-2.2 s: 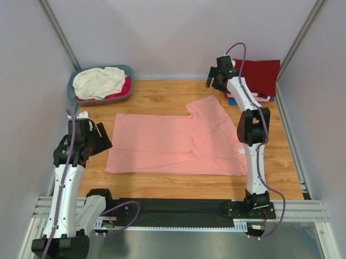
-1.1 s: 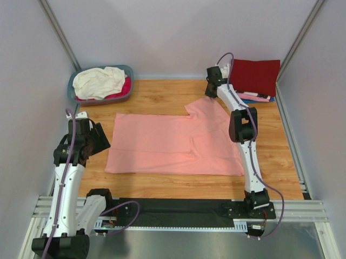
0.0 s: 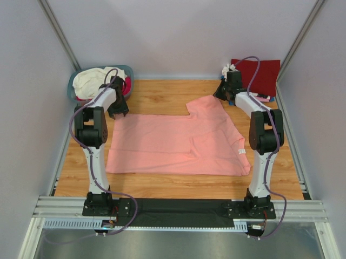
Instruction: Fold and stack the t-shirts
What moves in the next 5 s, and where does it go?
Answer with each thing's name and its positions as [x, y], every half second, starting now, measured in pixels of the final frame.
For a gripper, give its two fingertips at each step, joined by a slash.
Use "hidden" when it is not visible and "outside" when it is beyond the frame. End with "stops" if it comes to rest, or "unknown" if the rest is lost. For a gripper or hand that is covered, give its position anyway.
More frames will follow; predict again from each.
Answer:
salmon pink t-shirt: [181, 142] [181, 142] [181, 142] [181, 142] [181, 143] [181, 145] [180, 149] [178, 152] [178, 153] [178, 153] [175, 151]
robot's left gripper: [115, 118]/[124, 115] [114, 113]/[123, 110] [118, 115]/[122, 114] [119, 117]/[119, 117] [120, 119]/[120, 119] [118, 126]/[118, 126] [114, 127]/[114, 127] [115, 133]/[115, 133] [104, 134]/[113, 132] [123, 134]/[129, 134] [126, 145]/[131, 145]
robot's right gripper: [215, 95]/[215, 95] [213, 95]/[213, 95] [214, 96]/[214, 96] [212, 95]/[212, 95] [216, 97]/[216, 97] [224, 114]/[224, 114] [234, 130]/[234, 130] [238, 137]/[238, 137] [235, 147]/[248, 156] [218, 154]/[230, 161] [206, 147]/[216, 152]

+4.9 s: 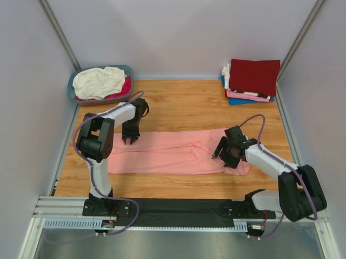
salmon pink t-shirt: [178, 153] [163, 144] [160, 138] [164, 136] [165, 135] [165, 135] [165, 135] [169, 136] [174, 138] stops
robot's left gripper: [126, 143]/[130, 143] [128, 151]/[133, 151] [140, 167]/[146, 167] [165, 179]/[170, 180] [152, 154]/[159, 155] [128, 159]/[136, 158] [129, 164]/[136, 163] [132, 172]/[137, 170] [137, 183]/[149, 182] [145, 186]/[158, 185] [150, 192]/[157, 191]
robot's right gripper: [213, 158]/[224, 165] [193, 123]/[202, 127] [180, 99]/[188, 104] [181, 85]/[189, 93] [182, 83]/[191, 91] [184, 154]/[196, 157] [175, 182]/[184, 183] [181, 184]/[181, 184] [198, 186]/[201, 187] [200, 187]/[211, 188] [195, 188]/[205, 190]

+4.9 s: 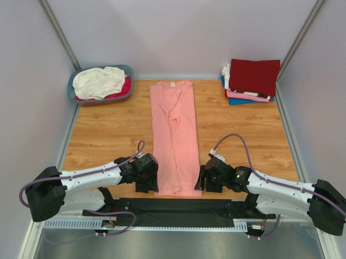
salmon pink t-shirt: [175, 139] [175, 138] [175, 136] [174, 125] [174, 121] [174, 120] [174, 119] [174, 119] [174, 119] [174, 119] [176, 127]
robot's left gripper: [149, 191]/[158, 190] [155, 193]/[155, 193] [156, 184]/[156, 184] [154, 158]/[154, 158] [155, 137]/[155, 137] [154, 129]/[154, 129] [154, 127]/[154, 127] [154, 121]/[157, 121] [151, 120]/[154, 120] [161, 148]/[164, 147] [162, 156]/[164, 156]
robot's right gripper: [195, 188]/[206, 190] [198, 192]/[199, 192] [196, 183]/[196, 183] [196, 151]/[196, 151] [195, 133]/[195, 133] [193, 127]/[193, 127] [194, 124]/[194, 124] [190, 116]/[197, 118] [194, 114]/[201, 116] [192, 146]/[192, 147] [195, 161]/[195, 161]

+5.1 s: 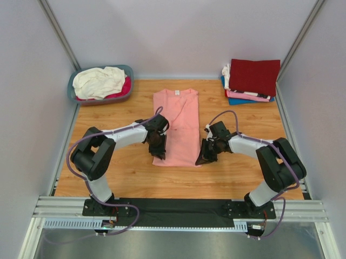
salmon pink t-shirt: [176, 128] [174, 134] [174, 135] [174, 135] [174, 135] [174, 135] [174, 135] [174, 135] [172, 140] [172, 138] [171, 130]
robot's left gripper: [163, 158]/[165, 158] [155, 154]/[163, 155] [140, 167]/[151, 167] [141, 169]/[152, 168] [144, 169]/[153, 168] [150, 170]/[157, 168] [150, 171]/[155, 170] [154, 171]/[154, 171] [152, 175]/[152, 175] [148, 171]/[148, 171] [147, 147]/[147, 147]
robot's right gripper: [196, 163]/[196, 163] [195, 150]/[206, 152] [202, 165]/[213, 167] [197, 167]/[205, 170] [192, 168]/[199, 170] [193, 168]/[199, 170] [193, 169]/[199, 170] [195, 171]/[197, 171] [197, 174]/[197, 174] [200, 171]/[200, 171] [197, 145]/[197, 145]

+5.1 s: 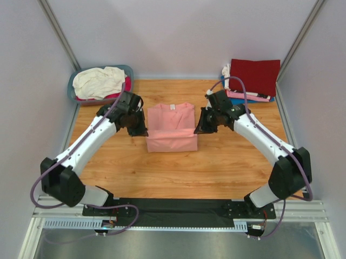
salmon pink t-shirt: [171, 128] [172, 122] [172, 121] [171, 121] [167, 127] [168, 127] [167, 127] [166, 128] [169, 126] [192, 105] [216, 82]
robot's left gripper: [147, 135]/[147, 135] [143, 111]/[154, 106] [142, 111]/[153, 106] [145, 119]/[156, 115] [152, 122]/[152, 122] [152, 123]/[152, 123] [152, 123]/[152, 123] [152, 123]/[152, 123] [140, 125]/[151, 123] [126, 148]/[138, 147] [123, 150]/[136, 150]
robot's right gripper: [196, 132]/[196, 132] [190, 98]/[203, 104] [190, 100]/[203, 106] [187, 116]/[192, 118] [177, 123]/[185, 125] [192, 121]/[204, 126] [181, 114]/[189, 118] [181, 119]/[181, 120] [184, 115]/[184, 115] [203, 89]/[203, 89] [222, 69]/[222, 69]

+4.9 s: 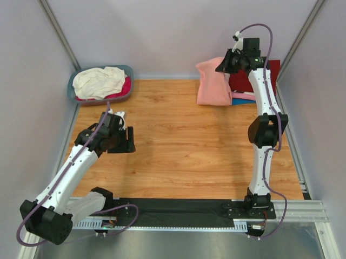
salmon pink t-shirt: [214, 83] [226, 78] [238, 69] [245, 67] [249, 72] [252, 71] [253, 71] [254, 71] [252, 73] [250, 75] [248, 77]
robot's right gripper: [219, 70]/[219, 70] [232, 65]/[232, 65] [249, 55]/[249, 55] [259, 50]/[259, 50] [265, 62]/[265, 62] [270, 67]/[270, 67] [270, 60]/[285, 66] [277, 47]/[287, 53] [236, 76]/[238, 77] [230, 70]/[239, 75] [216, 71]/[229, 74]

